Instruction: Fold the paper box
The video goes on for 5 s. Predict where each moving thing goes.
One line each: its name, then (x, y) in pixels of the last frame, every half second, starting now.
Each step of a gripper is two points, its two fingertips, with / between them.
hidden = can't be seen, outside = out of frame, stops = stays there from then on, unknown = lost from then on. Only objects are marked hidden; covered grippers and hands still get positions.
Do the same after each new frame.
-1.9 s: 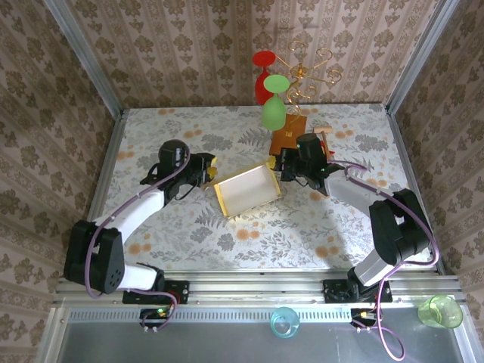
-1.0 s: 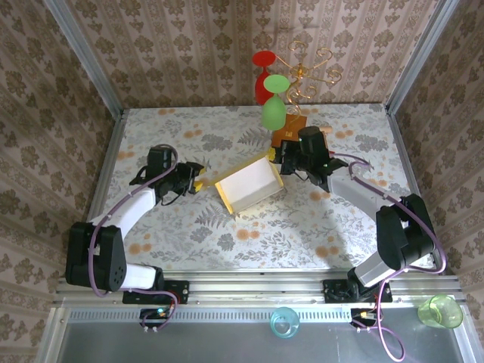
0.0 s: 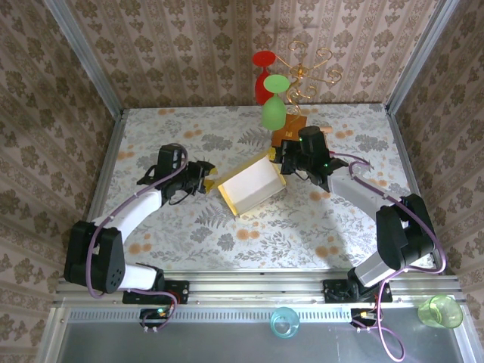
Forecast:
yellow paper box: (250, 183) (250, 181) (250, 181) (250, 179) (250, 178) (250, 177) (241, 182) (236, 183) stops
robot's left gripper: (213, 181)/(215, 170) (201, 185)/(204, 174) (212, 188)/(216, 176) (216, 185)/(219, 174) (218, 179)/(219, 171) (219, 174)/(219, 174) (210, 173)/(210, 173) (208, 171)/(208, 171) stops
robot's right gripper: (269, 152)/(269, 152) (270, 151)/(270, 151) (270, 150)/(270, 150) (270, 150)/(270, 150) (271, 150)/(271, 150) (270, 150)/(270, 150) (279, 153)/(279, 169) (279, 153)/(281, 161) (268, 156)/(270, 162) (262, 161)/(264, 167) (260, 158)/(261, 162)

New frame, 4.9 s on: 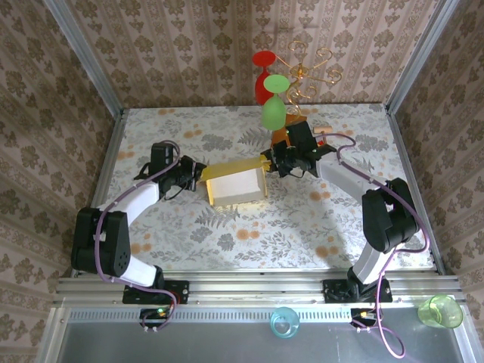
yellow paper box: (235, 181) (236, 178) (236, 184) (236, 193) (238, 196) (238, 197) (239, 198) (239, 200) (240, 200) (236, 200) (232, 199)
robot's left gripper: (209, 170)/(209, 170) (208, 166)/(208, 166) (210, 173)/(210, 171) (207, 183)/(209, 179) (206, 193)/(209, 190) (202, 197)/(209, 191) (207, 200)/(212, 196) (209, 199)/(211, 197) (209, 200)/(210, 198) (208, 198)/(208, 198) (202, 196)/(203, 195)
robot's right gripper: (260, 160)/(261, 164) (259, 157)/(260, 162) (259, 166)/(261, 169) (261, 177)/(264, 180) (264, 185)/(267, 187) (267, 189)/(271, 192) (267, 193)/(274, 196) (264, 192)/(276, 199) (262, 196)/(273, 203) (255, 195)/(265, 202) (251, 198)/(261, 205)

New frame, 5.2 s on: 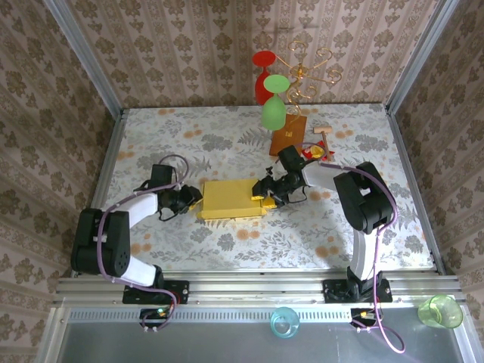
yellow paper box: (232, 199) (232, 200) (234, 200) (234, 199) (233, 196) (235, 196) (238, 195) (239, 194) (238, 188) (239, 185) (241, 182)
robot's left gripper: (197, 202)/(202, 198) (191, 206)/(201, 198) (201, 207)/(209, 200) (207, 201)/(207, 201) (206, 202)/(206, 202) (209, 203)/(209, 203) (212, 202)/(212, 202) (196, 185)/(200, 176) (199, 199)/(204, 183) (215, 202)/(215, 185) (216, 193)/(214, 177)
robot's right gripper: (252, 199)/(262, 205) (253, 199)/(262, 204) (256, 200)/(262, 204) (255, 197)/(264, 203) (259, 189)/(269, 196) (251, 190)/(261, 198) (244, 190)/(251, 196) (248, 188)/(251, 193) (250, 182)/(252, 189) (251, 180)/(253, 188) (255, 178)/(256, 185)

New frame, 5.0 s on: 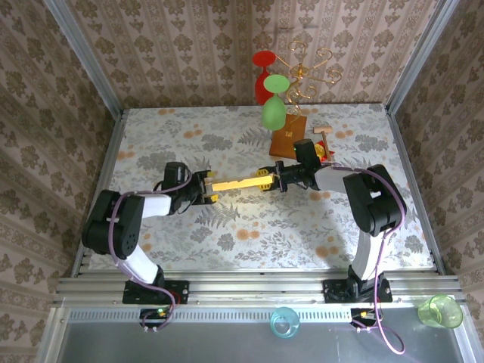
yellow paper box: (241, 182) (242, 184) (242, 188) (237, 190) (230, 189) (222, 189) (221, 187) (220, 185) (219, 183) (217, 184) (216, 185)
robot's left gripper: (217, 193)/(214, 177) (226, 194)/(223, 179) (227, 190)/(225, 182) (214, 197)/(213, 190) (206, 206)/(204, 199) (205, 205)/(203, 197) (203, 203)/(201, 196) (203, 202)/(201, 194) (204, 197)/(201, 190) (200, 199)/(198, 192) (196, 201)/(194, 194)
robot's right gripper: (255, 178)/(256, 185) (254, 180)/(256, 188) (257, 176)/(261, 194) (268, 160)/(275, 184) (268, 182)/(279, 197) (249, 181)/(256, 198) (247, 179)/(253, 193) (245, 176)/(252, 189) (224, 184)/(234, 196) (270, 154)/(280, 154) (255, 167)/(262, 164)

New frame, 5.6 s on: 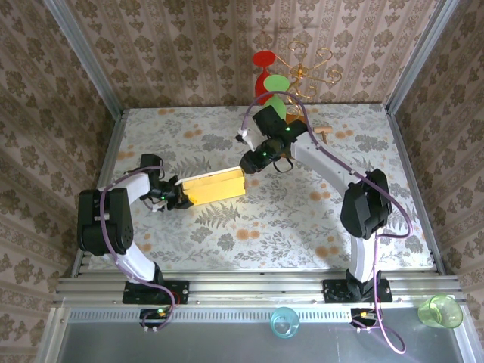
robot's left gripper: (195, 202)/(194, 195) (195, 201)/(194, 194) (195, 201)/(194, 194) (195, 201)/(194, 194) (195, 201)/(194, 194) (195, 201)/(194, 194) (185, 201)/(183, 184) (160, 188)/(163, 178) (167, 183)/(179, 179) (171, 178)/(186, 181) (174, 176)/(192, 181)

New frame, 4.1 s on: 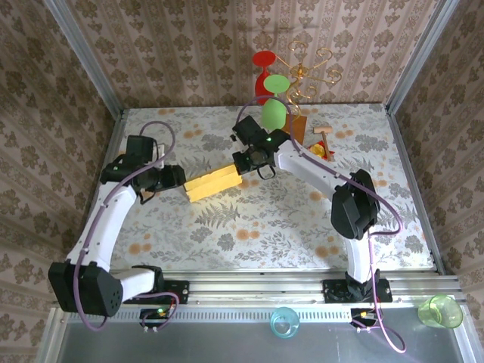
robot's left gripper: (169, 181)/(182, 178) (171, 178)/(186, 181) (176, 169)/(193, 173) (187, 167)/(202, 178) (195, 175)/(205, 187) (200, 181)/(203, 184) (191, 166)/(205, 176) (175, 180)/(189, 181) (179, 184)/(191, 188) (180, 183)/(187, 186) (180, 180)/(186, 182)

